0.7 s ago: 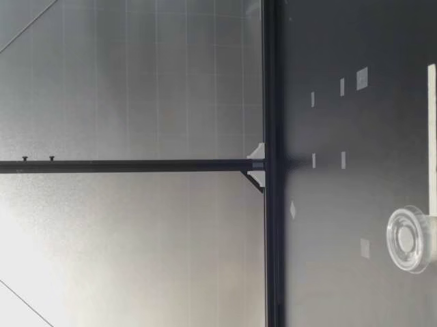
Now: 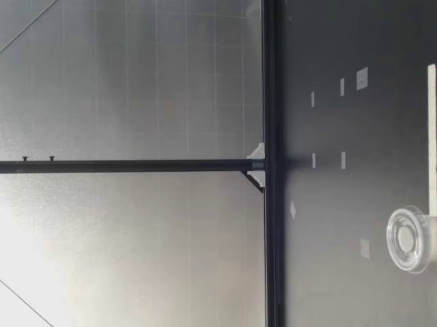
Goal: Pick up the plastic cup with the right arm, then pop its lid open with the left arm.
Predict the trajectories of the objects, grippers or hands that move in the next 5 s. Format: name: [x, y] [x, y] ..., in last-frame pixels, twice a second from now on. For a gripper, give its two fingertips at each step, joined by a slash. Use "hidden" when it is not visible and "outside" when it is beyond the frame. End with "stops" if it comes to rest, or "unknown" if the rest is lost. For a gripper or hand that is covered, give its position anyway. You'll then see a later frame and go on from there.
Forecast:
translucent plastic cup: [419, 240] [419, 240] [419, 240] [419, 240] [419, 240] [422, 236] [426, 232] [429, 234] [372, 225] [196, 180] [158, 178]
clear round plastic lid: [407, 239] [407, 239] [407, 239] [407, 239] [407, 239] [414, 244] [422, 251] [425, 251] [363, 238] [176, 186] [139, 184]
right gripper: outside [243, 99]/[236, 109] [325, 147]/[309, 149] [418, 201]/[391, 193] [435, 217]/[409, 205] [436, 223]/[415, 208] [436, 228]/[419, 211] [436, 230]/[427, 215] [397, 217]/[378, 206] [231, 176]/[224, 170] [189, 183]/[175, 174]
left gripper: outside [263, 281]/[256, 275] [318, 272]/[310, 265] [377, 264]/[367, 255] [396, 263]/[387, 254] [410, 264]/[400, 255] [423, 266]/[412, 257] [417, 265]/[407, 256] [340, 271]/[349, 267] [126, 311]/[206, 316] [115, 276]/[197, 262]

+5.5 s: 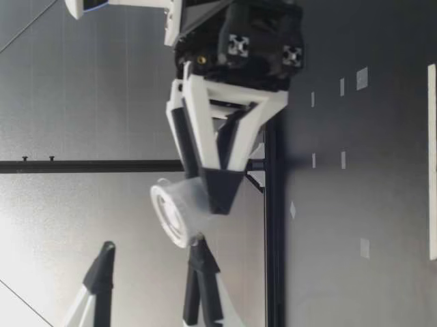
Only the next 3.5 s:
translucent plastic cup: [187, 207] [224, 201] [222, 199] [165, 187] [155, 184] stops
clear round plastic lid: [171, 214] [256, 192] [355, 170] hidden hidden hidden hidden hidden
right gripper: [219, 213]/[202, 203] [259, 215]/[238, 205] [254, 212]/[241, 204] [189, 202]/[196, 202] [179, 199]/[189, 203] stops
left gripper: [109, 243]/[198, 236] [99, 243]/[188, 235] [138, 249]/[197, 233] [207, 255]/[213, 236] [210, 255]/[210, 236] stops

